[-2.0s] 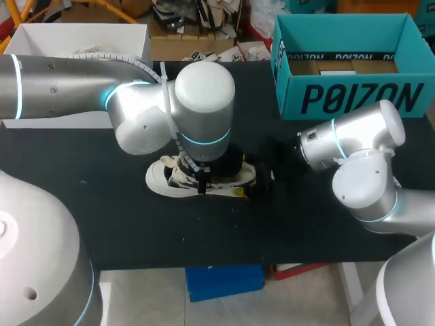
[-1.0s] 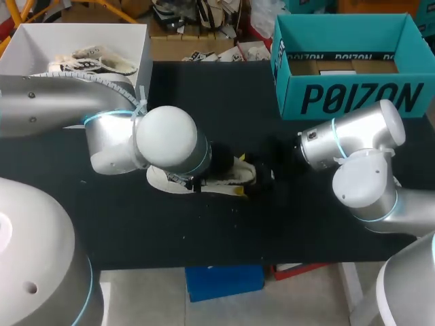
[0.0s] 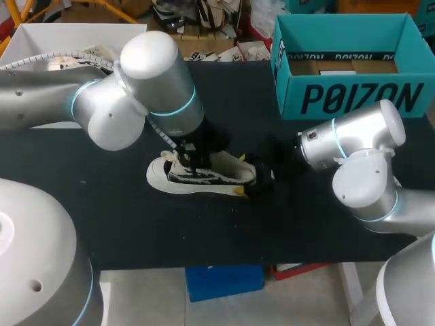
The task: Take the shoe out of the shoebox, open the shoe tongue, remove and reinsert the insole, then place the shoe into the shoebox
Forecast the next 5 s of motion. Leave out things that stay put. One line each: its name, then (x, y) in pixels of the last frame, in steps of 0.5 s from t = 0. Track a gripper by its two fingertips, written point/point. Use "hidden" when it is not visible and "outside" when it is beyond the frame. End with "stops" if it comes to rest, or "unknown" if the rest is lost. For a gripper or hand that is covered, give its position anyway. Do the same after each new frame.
robot's left gripper: (209, 167)/(209, 167) (209, 162)/(209, 162) (211, 166)/(211, 166) (213, 178)/(213, 178) (213, 187)/(213, 187) (215, 189)/(215, 189) (215, 180)/(214, 189) (214, 180)/(212, 190) (215, 174)/(214, 184) stops

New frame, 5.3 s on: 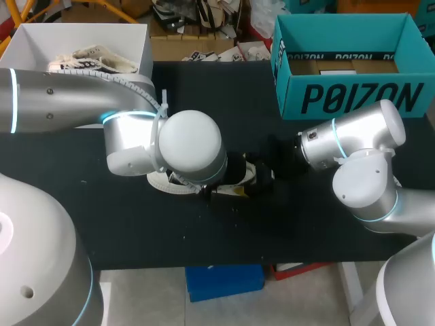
robot's left gripper: (215, 173)/(215, 182) (214, 179)/(214, 181) (216, 183)/(216, 185) (218, 180)/(218, 180) (218, 176)/(218, 176) (218, 173)/(218, 173) (218, 169)/(218, 170) (216, 167)/(216, 168) (217, 170)/(217, 171) (221, 172)/(221, 172) (222, 169)/(221, 183)

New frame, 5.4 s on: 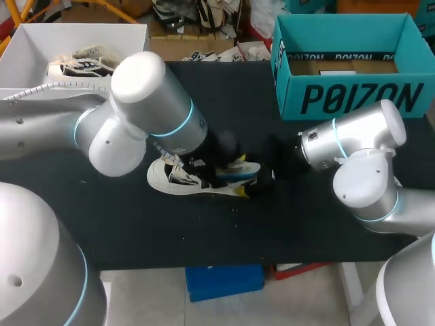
blue insole: (209, 174) (209, 174) (209, 174) (212, 169) (214, 163) (215, 156) (214, 148) (211, 148) (210, 136) (209, 125) (209, 121)
robot's left gripper: (226, 172)/(225, 187) (236, 171)/(235, 186) (242, 171)/(241, 180) (243, 172)/(243, 174) (235, 164)/(235, 167) (240, 138)/(239, 140) (221, 116)/(221, 117) (211, 125)/(210, 126) (203, 121)/(202, 121) (202, 90)/(201, 91) (198, 85)/(197, 86)

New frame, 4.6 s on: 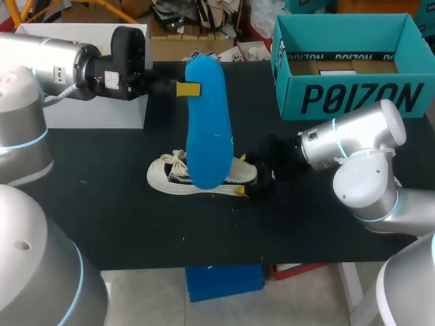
robot's right gripper: (234, 191)/(235, 169) (234, 191)/(235, 169) (240, 187)/(241, 161) (243, 182)/(243, 156) (240, 179)/(239, 151) (238, 181)/(238, 153) (235, 181)/(235, 153) (236, 182)/(234, 154) (238, 183)/(238, 156) (240, 189)/(241, 162) (242, 192)/(244, 165)

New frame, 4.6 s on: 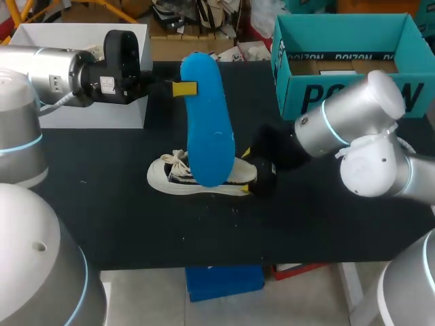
black and white canvas sneaker: (202, 173) (202, 173) (202, 173) (202, 173) (202, 173) (202, 173) (202, 173) (202, 173) (202, 173) (207, 160) (228, 141)
robot's right gripper: (240, 190)/(242, 163) (242, 192)/(244, 165) (244, 193)/(245, 166) (242, 174)/(243, 147) (230, 168)/(231, 143) (220, 171)/(222, 145) (214, 172)/(217, 148) (215, 170)/(217, 157) (216, 164)/(216, 163) (219, 155)/(220, 154) (246, 129)/(246, 129)

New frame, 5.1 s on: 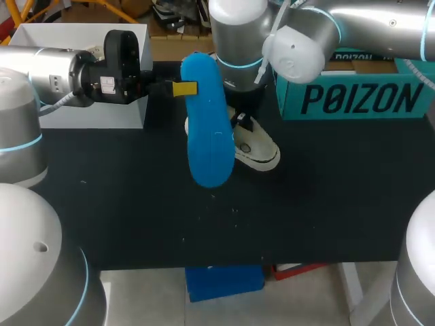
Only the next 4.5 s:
black and white canvas sneaker: (232, 137) (235, 132) (229, 134) (222, 137) (215, 139) (214, 149) (214, 154) stops
robot's right gripper: (249, 130)/(249, 129) (253, 128)/(253, 128) (254, 130)/(255, 130) (240, 135)/(241, 135) (230, 143)/(230, 143) (227, 153)/(227, 153) (226, 160)/(232, 160) (220, 139)/(249, 147) (230, 120)/(261, 134) (237, 120)/(266, 137)

